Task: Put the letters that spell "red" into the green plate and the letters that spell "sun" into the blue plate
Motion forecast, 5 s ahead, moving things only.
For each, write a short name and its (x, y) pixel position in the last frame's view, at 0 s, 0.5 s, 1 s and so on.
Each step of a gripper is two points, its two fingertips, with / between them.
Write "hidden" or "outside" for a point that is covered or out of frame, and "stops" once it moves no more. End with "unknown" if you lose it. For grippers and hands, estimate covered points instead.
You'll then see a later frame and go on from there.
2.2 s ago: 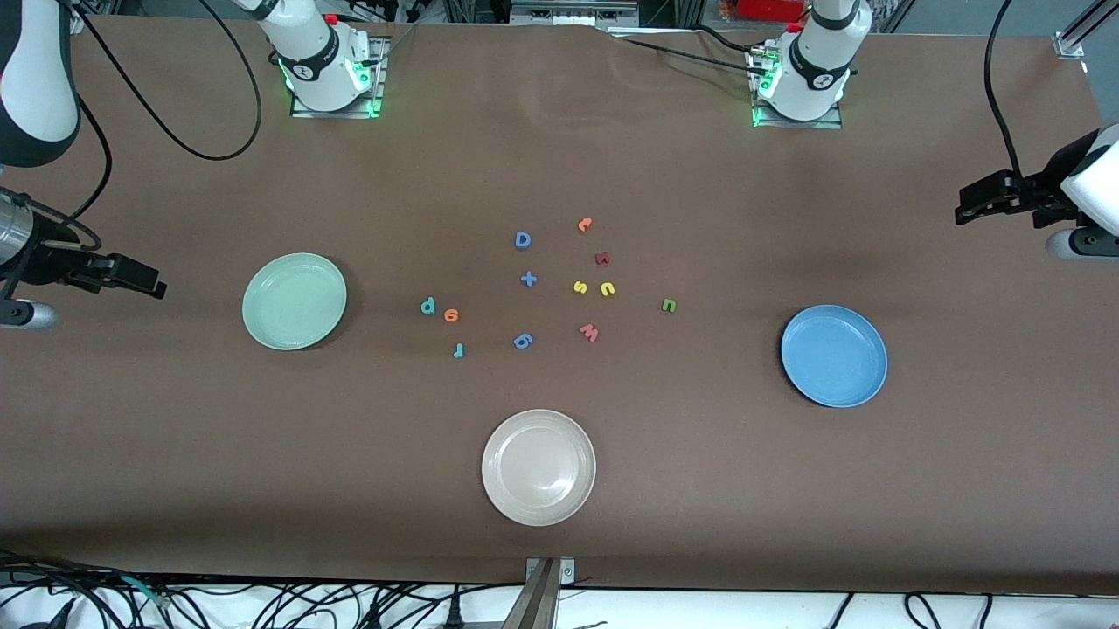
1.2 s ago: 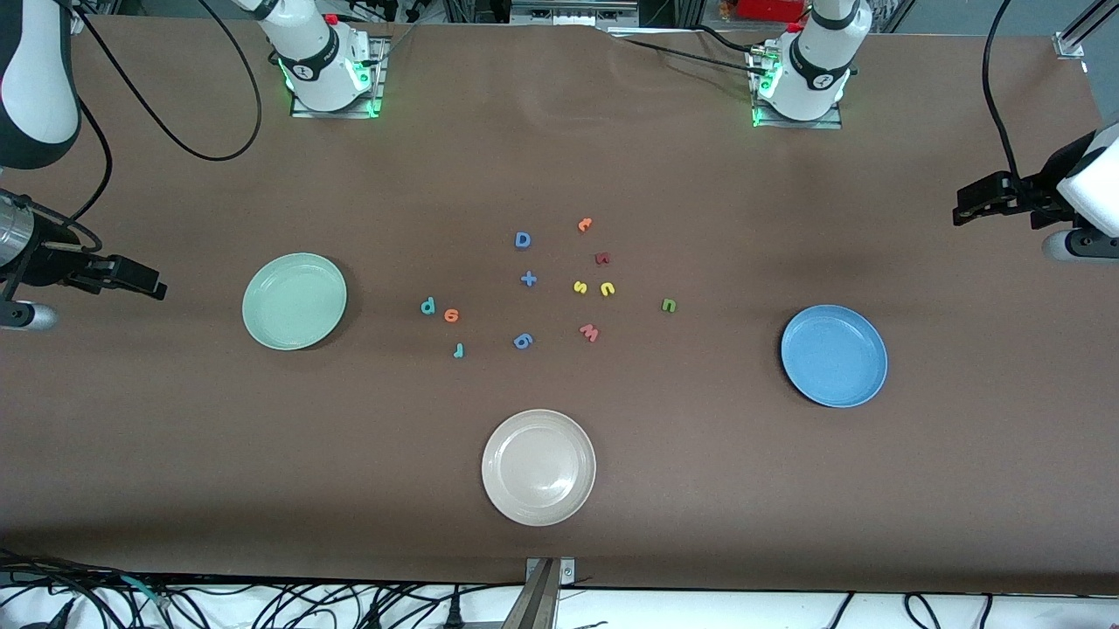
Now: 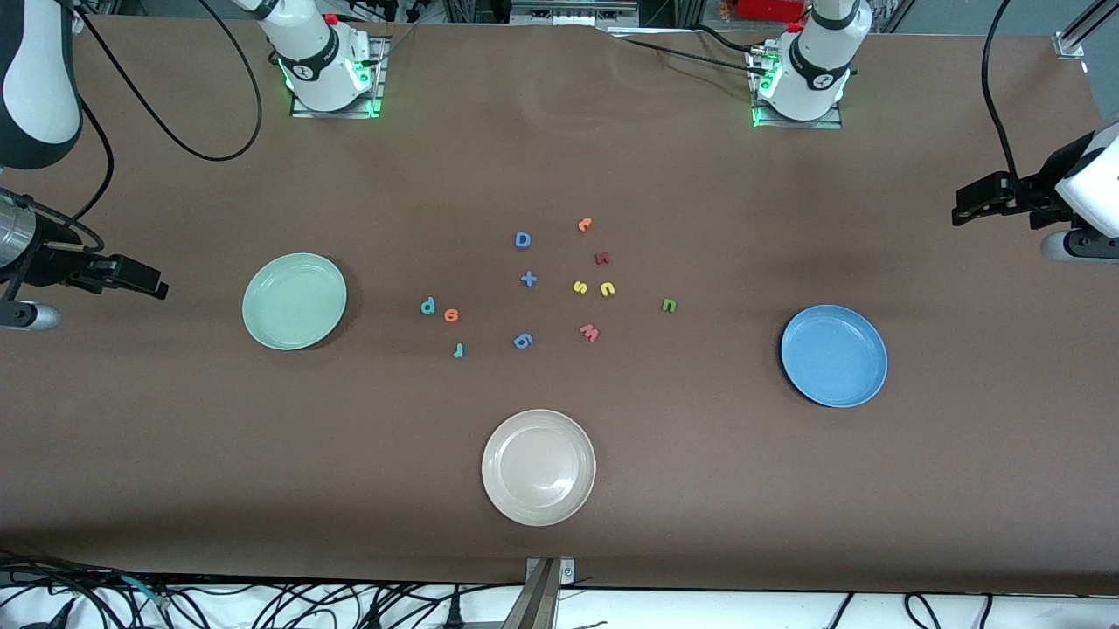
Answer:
robot's right gripper: (105, 289)/(163, 294) (107, 289)/(164, 294) (108, 289)/(166, 294) (111, 289)/(169, 294) (111, 289)/(169, 294) (112, 289)/(169, 294) (113, 289)/(170, 294) (113, 290)/(171, 294) (116, 289)/(173, 296) (174, 289)/(228, 303) (270, 305)/(323, 319)

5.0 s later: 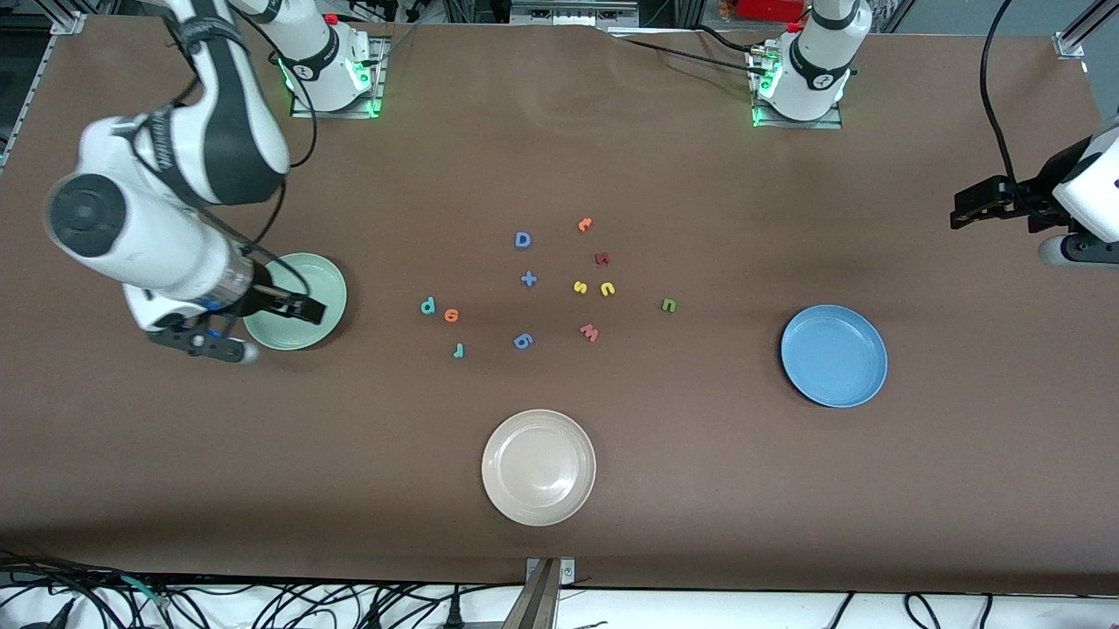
robot's left gripper: (953, 221)/(1025, 225) (953, 221)/(1025, 225) (952, 222)/(1024, 226) (939, 228)/(1011, 233) (922, 240)/(991, 245) (839, 265)/(900, 278) (699, 308)/(752, 321) (645, 317)/(691, 328) (640, 305)/(683, 315) (642, 297)/(682, 307) (646, 299)/(677, 306)
robot's right gripper: (263, 305)/(316, 318) (325, 304)/(375, 316) (371, 291)/(416, 301) (394, 302)/(437, 312) (396, 299)/(437, 308) (409, 299)/(436, 305) (411, 304)/(437, 309) (412, 306)/(438, 310) (419, 308)/(431, 311) (385, 300)/(398, 303) (298, 274)/(311, 277)

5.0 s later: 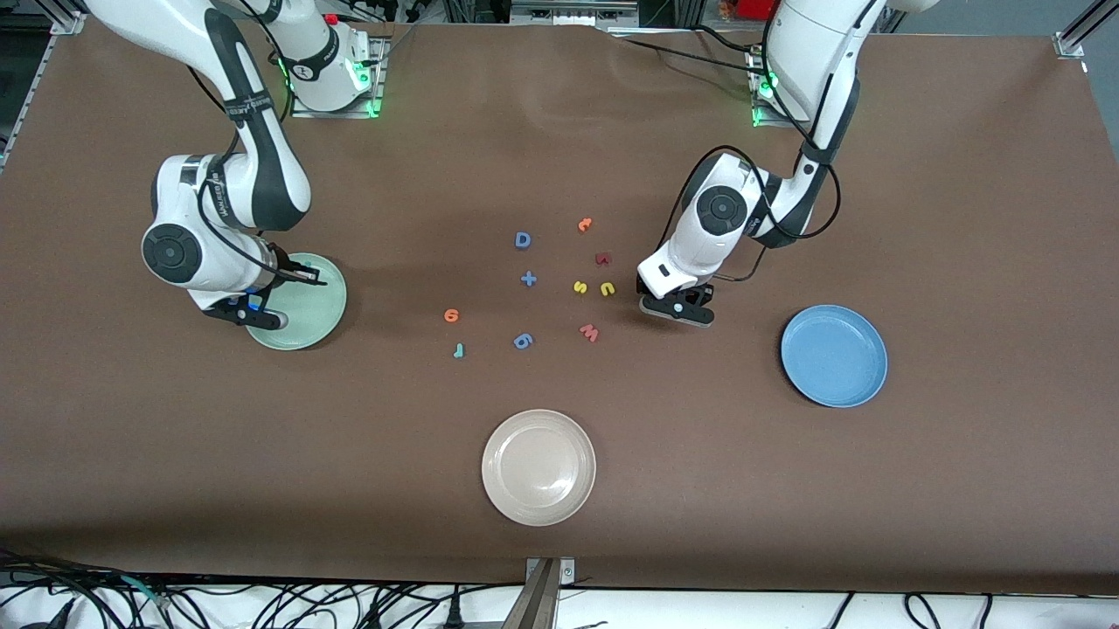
robot's left gripper: (647, 299)/(676, 306) (655, 303)/(668, 306) (658, 304)/(671, 307) (678, 314)/(692, 317) (752, 335)/(766, 338) (822, 341)/(836, 344) (831, 348)/(855, 354) (758, 344)/(805, 353) (637, 317)/(684, 318) (596, 302)/(640, 297) (596, 304)/(639, 298)
robot's right gripper: (296, 272)/(309, 275) (295, 265)/(307, 269) (288, 264)/(313, 271) (304, 271)/(348, 286) (364, 283)/(404, 302) (418, 295)/(454, 318) (428, 300)/(463, 324) (434, 301)/(467, 323) (441, 306)/(463, 321) (447, 313)/(458, 319) (388, 303)/(400, 310)

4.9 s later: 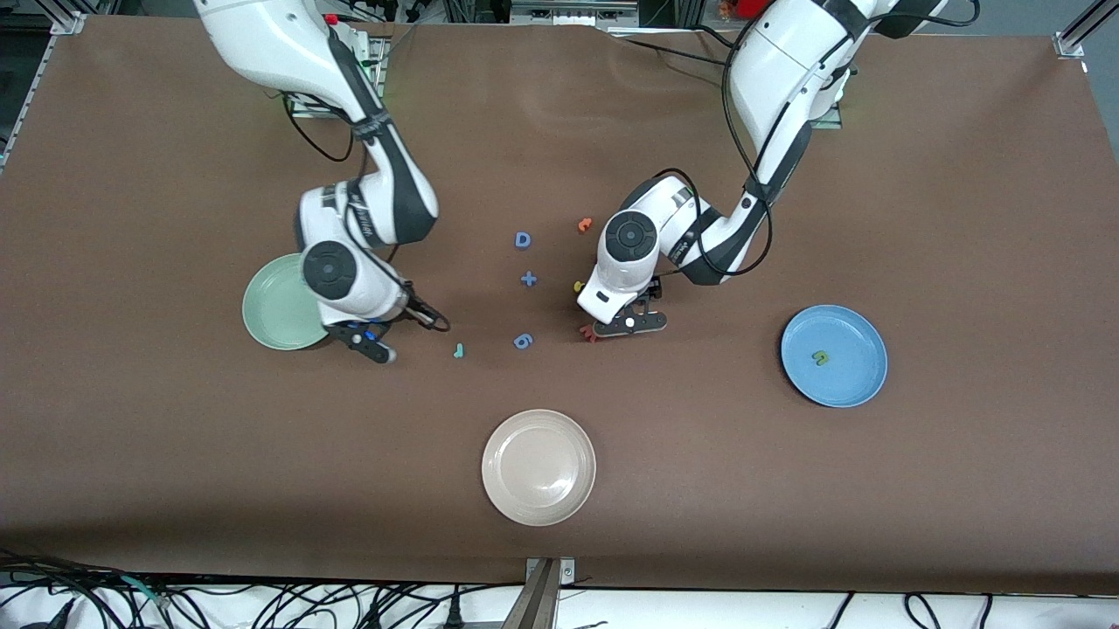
robot's left gripper: (595, 304)/(639, 299) (595, 297)/(635, 292) (591, 287)/(624, 285) (596, 286)/(615, 285) (600, 286)/(612, 285) (611, 297)/(624, 296) (680, 329)/(694, 328) (786, 359)/(800, 361) (836, 363)/(851, 366) (808, 358)/(850, 368) (688, 332)/(735, 338)
robot's right gripper: (410, 308)/(421, 315) (293, 288)/(307, 294) (256, 275)/(269, 279) (259, 272)/(272, 277) (253, 274)/(293, 287) (309, 295)/(351, 315) (381, 321)/(424, 337) (420, 341)/(463, 353) (431, 348)/(470, 358) stops

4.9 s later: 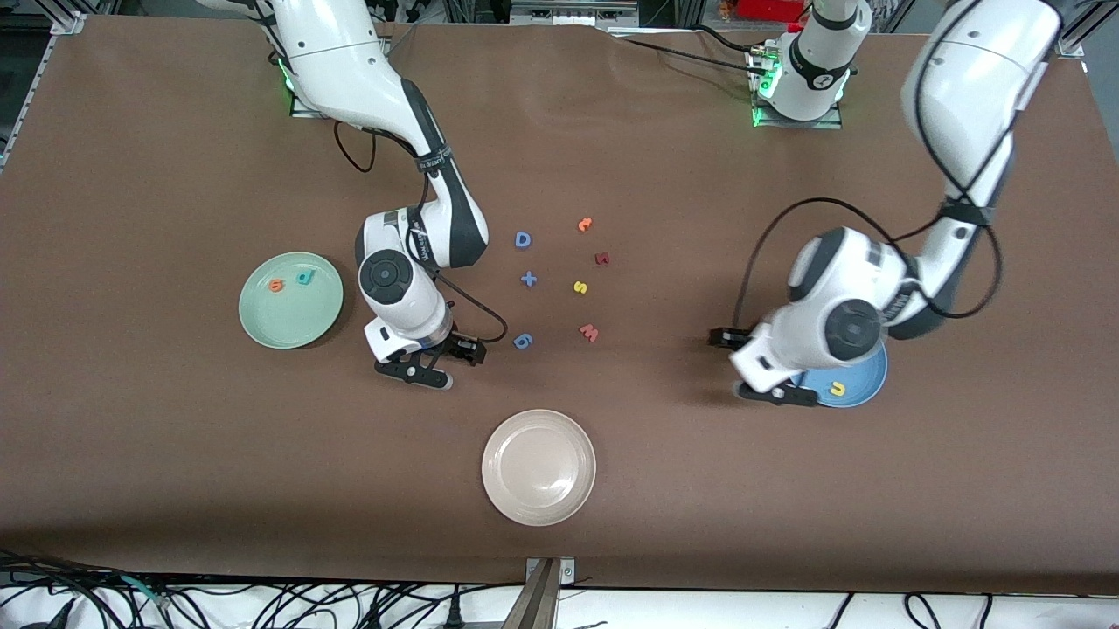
robot's left gripper: (717, 341)/(765, 348) (595, 293)/(641, 298) (569, 284)/(613, 288) (569, 284)/(611, 288) (564, 278)/(603, 281) (565, 287)/(595, 289) (572, 289)/(585, 291) (576, 292)/(589, 293) (636, 323)/(650, 323) (743, 354)/(758, 355) (829, 355)/(844, 358)
robot's right gripper: (435, 352)/(473, 361) (439, 352)/(476, 360) (455, 358)/(465, 360) (455, 357)/(462, 358) (422, 347)/(429, 349) (325, 321)/(333, 323) (280, 305)/(287, 307) (285, 307)/(292, 309) (278, 307)/(301, 313) (253, 313)/(299, 326) (203, 312)/(253, 326)

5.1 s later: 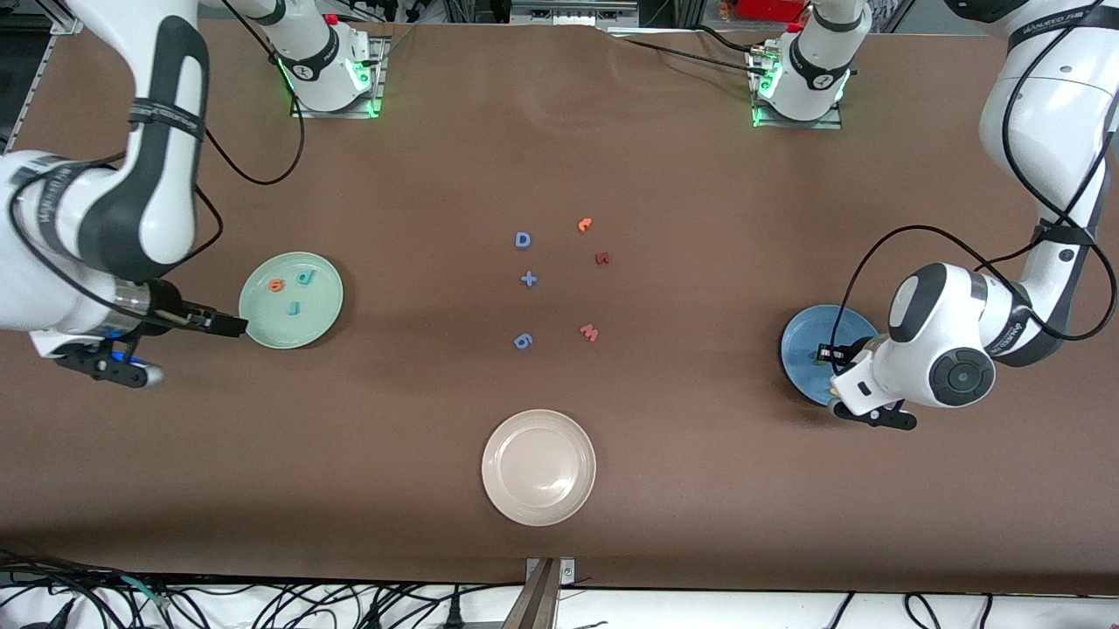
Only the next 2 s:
robot's left gripper: (827, 353)/(847, 356) (848, 353)/(898, 359) (911, 353)/(965, 358) (977, 322)/(1037, 330) (965, 297)/(1032, 303)
robot's right gripper: (193, 310)/(243, 326) (173, 320)/(212, 341) (181, 311)/(224, 336) (124, 295)/(180, 309) (129, 312)/(187, 321)

